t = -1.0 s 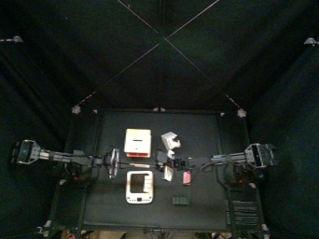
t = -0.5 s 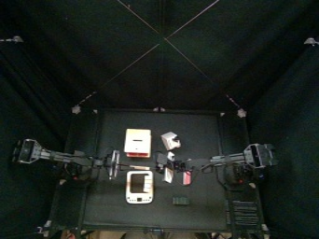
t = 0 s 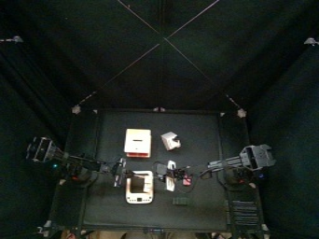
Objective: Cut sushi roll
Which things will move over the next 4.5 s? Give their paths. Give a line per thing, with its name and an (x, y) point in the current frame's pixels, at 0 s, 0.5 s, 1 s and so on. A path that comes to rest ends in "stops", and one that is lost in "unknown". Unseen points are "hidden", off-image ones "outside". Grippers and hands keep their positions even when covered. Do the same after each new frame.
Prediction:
small knife with pale blade: (137, 175) (139, 176) (140, 177) stops

